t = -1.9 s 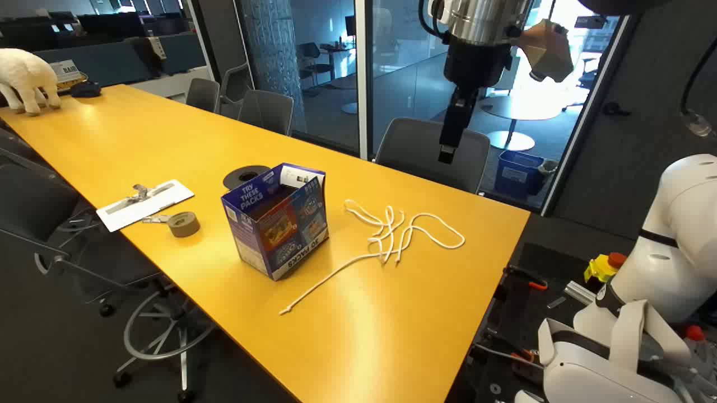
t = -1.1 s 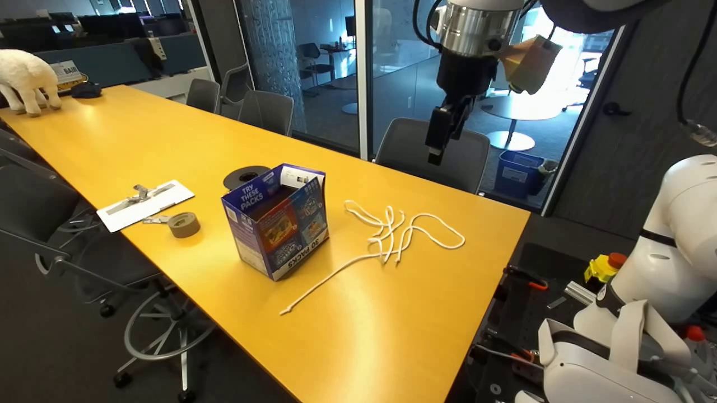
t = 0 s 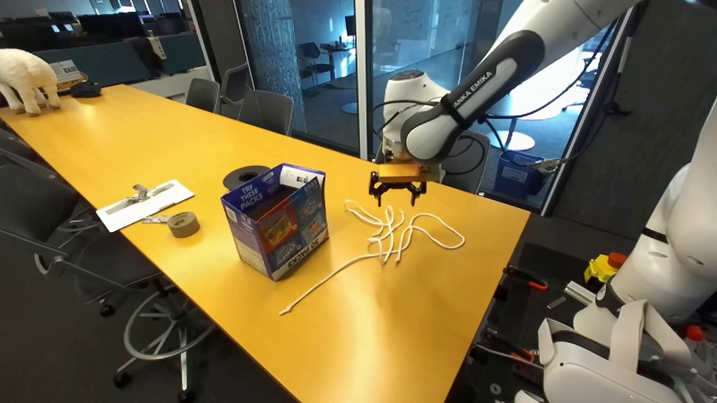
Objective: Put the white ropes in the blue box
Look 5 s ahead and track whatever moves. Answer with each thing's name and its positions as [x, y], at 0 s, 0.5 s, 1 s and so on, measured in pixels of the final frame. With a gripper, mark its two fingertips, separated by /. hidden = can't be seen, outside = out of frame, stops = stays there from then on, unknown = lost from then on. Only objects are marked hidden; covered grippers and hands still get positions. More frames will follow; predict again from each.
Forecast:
short white rope: [380, 228] [380, 228] [380, 228] [380, 228] [380, 228] [380, 228] [379, 228] [375, 225] [371, 223] [360, 208] [336, 167]
gripper: [411, 203]/[380, 204] [408, 230]/[380, 227] [401, 237]/[375, 231] [399, 235]/[374, 230] [398, 232]/[373, 228] [399, 232]/[374, 228] [398, 232]/[376, 229] [389, 229]/[382, 228] [386, 228]/[385, 228] [370, 203]/[369, 203] [344, 150]/[342, 150]

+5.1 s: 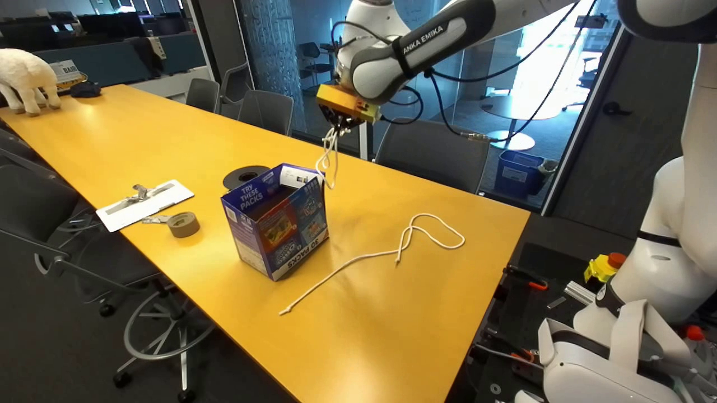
short white rope: [329, 156] [292, 128] [277, 166] [275, 173] [269, 186] hidden hidden hidden hidden hidden hidden
gripper: [337, 134]/[335, 133] [299, 103]/[298, 103] [283, 136]/[282, 135] [280, 149]/[279, 149] [275, 166]/[274, 166] [280, 181]/[270, 179] [303, 171]/[275, 169] [322, 141]/[289, 140] [363, 130]/[328, 134] [403, 152]/[371, 156] [449, 183]/[419, 189]

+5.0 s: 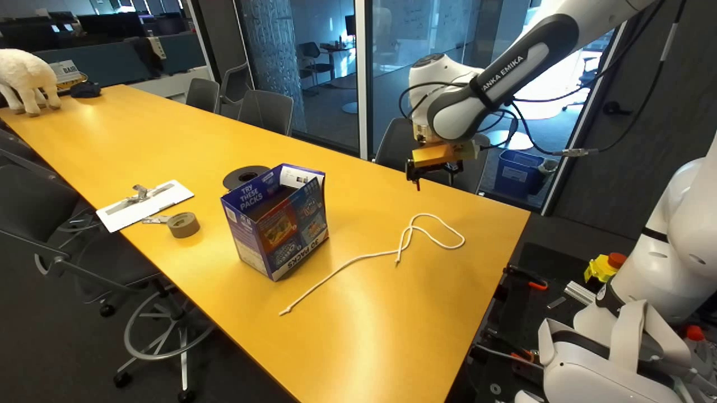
gripper: [449, 183]/[419, 189] [467, 203]/[441, 213] [460, 220]/[441, 232] [453, 230]/[436, 242] [452, 229]/[436, 241] [453, 228]/[436, 241] [453, 227]/[436, 240] [453, 227]/[436, 240] [452, 229]/[437, 241] [454, 226]/[438, 238] [455, 223]/[440, 236]

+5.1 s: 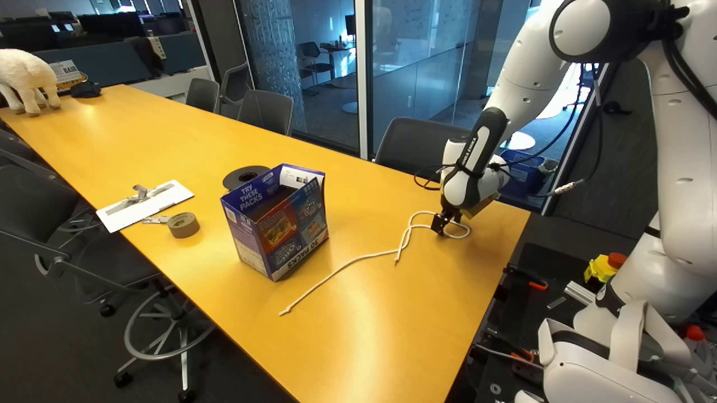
long white rope: [391, 247] [391, 247] [391, 247] [386, 249] [370, 255] [349, 265] [335, 275] [327, 283] [323, 287] stops
gripper: [455, 223]/[440, 236] [455, 224]/[441, 236] [448, 231]/[443, 235] [437, 239]/[436, 239] [411, 244]/[411, 244] [390, 253]/[390, 253] [378, 259]/[378, 259] [367, 269]/[367, 269] [369, 263]/[359, 267] [380, 258]/[355, 268] [378, 251]/[352, 261]

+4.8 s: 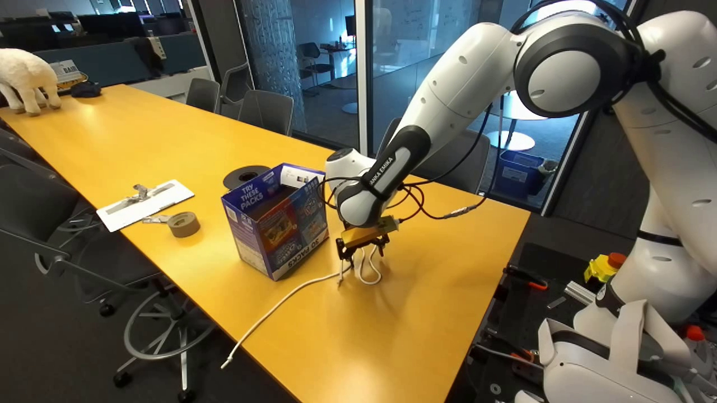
gripper: [381, 255]/[354, 266] [376, 246]/[348, 252] [373, 249]/[345, 248] [374, 258]/[348, 255] [377, 260]/[349, 258] [375, 254]/[347, 254] [378, 253]/[350, 254] stops

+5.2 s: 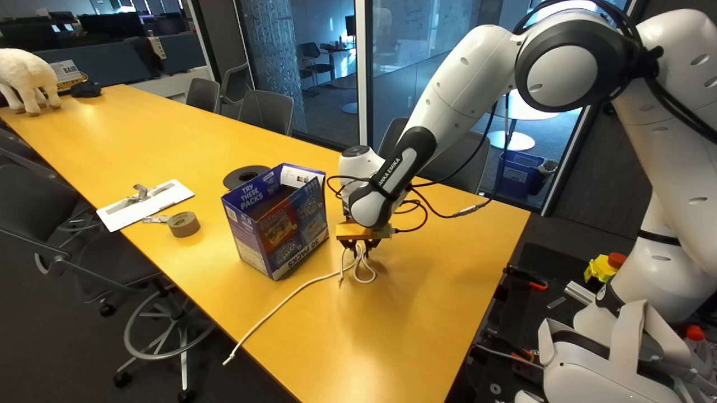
long white rope: [320, 285] [323, 262] [325, 238] [327, 212] [323, 145] [299, 100] [283, 75] [272, 68] [261, 68] [258, 116] [253, 162]
gripper: [367, 255]/[356, 256] [363, 252]/[361, 252] [356, 222]/[354, 222] [340, 168]/[337, 167] [327, 99]/[324, 98] [303, 46]/[300, 44] [285, 6]/[282, 3] outside [263, 8]/[260, 6] [256, 72]/[253, 70] [254, 129]/[251, 128]

